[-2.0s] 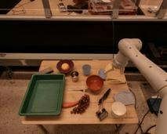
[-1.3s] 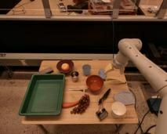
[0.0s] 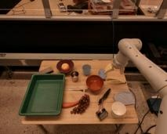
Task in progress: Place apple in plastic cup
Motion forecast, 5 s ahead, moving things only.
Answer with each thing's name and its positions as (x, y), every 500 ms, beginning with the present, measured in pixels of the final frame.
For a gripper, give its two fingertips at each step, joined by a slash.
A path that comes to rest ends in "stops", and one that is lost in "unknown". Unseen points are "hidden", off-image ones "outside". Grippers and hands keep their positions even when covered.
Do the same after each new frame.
robot's right gripper: (119, 74)/(105, 74) (119, 73)/(104, 73) (112, 60)/(98, 62) (97, 55)/(84, 58) (96, 54)/(84, 58) (88, 53)/(77, 59) (75, 55)/(66, 64) (72, 60)/(65, 70) (70, 61)/(62, 70) (69, 61)/(61, 70) (70, 60)/(61, 69)

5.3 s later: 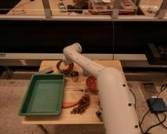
yellow-red apple: (65, 67) (65, 67) (65, 67) (65, 67) (65, 67) (65, 68) (65, 68) (64, 59) (64, 55) (65, 55) (65, 54)
robot's right gripper: (70, 60)/(61, 69) (69, 61)/(62, 69) (69, 62)/(63, 68) (70, 62)/(61, 70) (70, 63)/(62, 71) (69, 64)/(62, 72) (68, 66)/(64, 70) (68, 58)/(63, 62) (67, 54)/(62, 58) (68, 54)/(63, 57) (69, 54)/(64, 57)

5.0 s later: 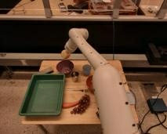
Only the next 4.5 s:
yellow-red apple: (65, 54) (71, 53) (83, 47) (90, 48) (89, 60) (88, 63) (87, 65) stops
robot's right gripper: (69, 54)/(64, 57) (73, 54)/(69, 58) (86, 45)/(82, 49) (93, 48)/(89, 52) (92, 61)/(87, 65) (91, 63)/(86, 66) (89, 65)/(84, 69) (89, 65)/(84, 68) (89, 63)/(84, 67) (89, 63)/(84, 67)

